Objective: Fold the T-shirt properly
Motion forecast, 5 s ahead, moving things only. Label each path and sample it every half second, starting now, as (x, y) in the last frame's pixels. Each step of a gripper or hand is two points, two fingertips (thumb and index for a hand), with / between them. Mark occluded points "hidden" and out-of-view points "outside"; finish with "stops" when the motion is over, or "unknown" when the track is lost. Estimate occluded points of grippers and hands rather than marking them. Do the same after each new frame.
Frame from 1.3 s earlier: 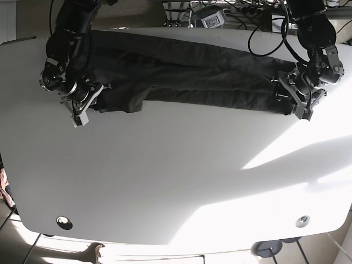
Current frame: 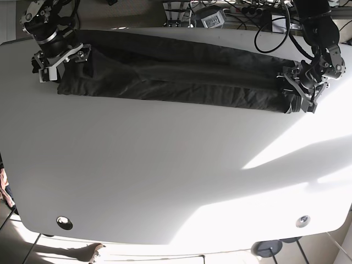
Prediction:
dark grey T-shirt: (169, 73) (171, 81) (172, 90) (173, 97) (173, 97) (173, 97) (173, 97) (169, 97) (160, 97) (155, 97) (150, 97)
robot's left gripper: (297, 95)/(282, 92) (297, 96)/(281, 93) (296, 107)/(282, 106) (320, 102)/(301, 100) (305, 88)/(289, 90) (296, 92)/(279, 93) (293, 93)/(278, 95) (283, 95)/(279, 95) (218, 100)/(213, 97) (173, 104)/(169, 102) (217, 118)/(206, 111)
robot's right gripper: (88, 78)/(59, 81) (96, 68)/(89, 69) (89, 99)/(83, 100) (87, 102)/(81, 103) (87, 102)/(81, 103) (87, 102)/(81, 103) (87, 102)/(81, 103) (87, 102)/(81, 102) (87, 102)/(81, 102) (87, 101)/(81, 102) (90, 112)/(65, 117)

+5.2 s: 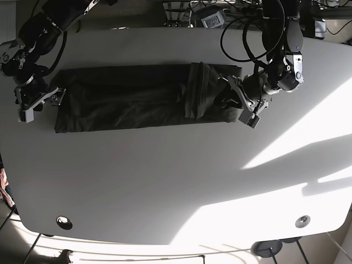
dark grey T-shirt: (149, 97) (147, 97) (145, 97) (143, 97) (152, 98) (161, 98) (168, 98) (169, 98) (169, 96) stops
robot's left gripper: (221, 109)/(218, 107) (224, 97)/(222, 96) (224, 97)/(222, 96) (219, 98)/(217, 97) (189, 106)/(188, 105) (183, 105)/(181, 104) (193, 119)/(191, 118) (243, 111)/(242, 111) (249, 111)/(247, 110) (258, 123)/(256, 122) (258, 118)/(256, 117)
robot's right gripper: (66, 113)/(42, 111) (56, 109)/(42, 100) (82, 109)/(72, 106) (70, 114)/(68, 114) (141, 115)/(139, 117) (167, 112)/(164, 113) (185, 96)/(159, 116) (153, 98)/(130, 111) (186, 82)/(165, 97) (201, 56)/(186, 86) (187, 82)/(181, 89)

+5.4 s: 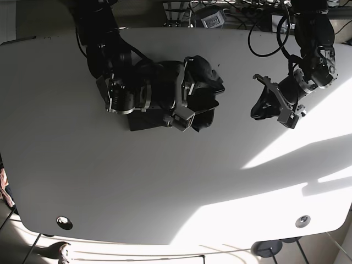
dark grey T-shirt: (172, 94) (174, 94) (173, 97) (172, 100) (174, 107) (179, 122) (179, 122) (177, 127) (177, 128) (186, 128) (281, 118)
robot's left gripper: (257, 118)/(256, 117) (255, 118)/(253, 116) (195, 84)/(193, 82) (192, 66)/(190, 65) (208, 101)/(206, 100) (227, 143)/(225, 142) (199, 132)/(198, 131) (218, 155)/(217, 154) (199, 160)/(178, 156) (191, 141)/(167, 130) (294, 133)/(276, 122)
robot's right gripper: (222, 91)/(216, 104) (200, 72)/(194, 82) (148, 122)/(139, 130) (129, 133)/(126, 134) (121, 124)/(120, 124) (136, 95)/(134, 96) (147, 98)/(145, 99) (141, 90)/(140, 91) (137, 94)/(135, 95) (133, 96)/(132, 96) (123, 103)/(121, 104)

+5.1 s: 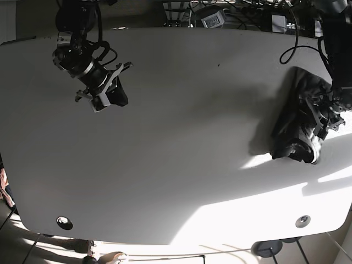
dark grey T-shirt: (304, 116) (340, 101) (339, 103) (339, 103) (339, 103) (334, 114) (271, 227) hidden hidden hidden hidden
black T-shirt with orange and purple print: hidden hidden hidden hidden (148, 162) (148, 162) (148, 162) (148, 162) (153, 173) (144, 204) (139, 220)
human hand: outside outside outside outside (305, 199)/(309, 198) (329, 136)/(339, 138) outside outside outside outside outside
robot's left gripper: (314, 127)/(297, 117) outside/(347, 106) (325, 151)/(306, 143) (275, 136)/(251, 127) (267, 124)/(245, 117) (263, 126)/(241, 120) (262, 124)/(240, 118) (262, 125)/(240, 119) (262, 129)/(240, 123) (234, 130)/(213, 120) (197, 134)/(176, 120)
robot's right gripper: (124, 105)/(122, 105) (123, 106)/(122, 106) (122, 107)/(121, 108) (99, 105)/(98, 106) (94, 106)/(92, 106) (113, 135)/(91, 143) (121, 170)/(102, 176) (131, 156)/(130, 156) (118, 197)/(117, 198) outside outside

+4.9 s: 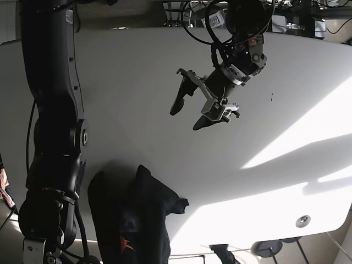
black T-shirt with orange and purple print: (134, 221) (158, 217) (183, 213) (190, 213) (188, 213) (187, 212) (187, 212) (195, 209) (210, 203) (224, 196) (221, 213)
robot's left gripper: (199, 128)/(178, 115) (230, 144)/(208, 134) (267, 147)/(244, 141) (257, 136)/(238, 131) (258, 165)/(241, 163) (230, 171)/(214, 167) (233, 176)/(217, 175) (221, 172)/(221, 172) (252, 158)/(251, 158) (309, 180)/(309, 180) outside

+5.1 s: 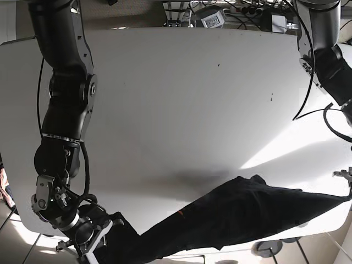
black T-shirt with orange and purple print: (220, 218) (215, 152) (220, 121) (218, 116) (217, 116) (214, 120) (208, 129) (202, 139) (188, 187) (200, 170) (218, 134)
robot's left gripper: outside/(351, 199) (333, 125)/(332, 125) (338, 101)/(337, 101) (333, 109)/(332, 109) (326, 116)/(325, 116) (326, 115)/(325, 115) (325, 115)/(325, 115) (326, 146)/(326, 146) (309, 208)/(308, 208) (338, 230)/(337, 229) (334, 132)/(334, 132)
robot's right gripper: (111, 259)/(109, 260) (105, 144)/(103, 144) (106, 113)/(105, 114) (126, 112)/(101, 126) (142, 127)/(121, 139) (129, 115)/(109, 122) (137, 100)/(131, 103) (111, 136)/(109, 137) (98, 203)/(97, 203) (88, 243)/(86, 243) (126, 124)/(124, 125)

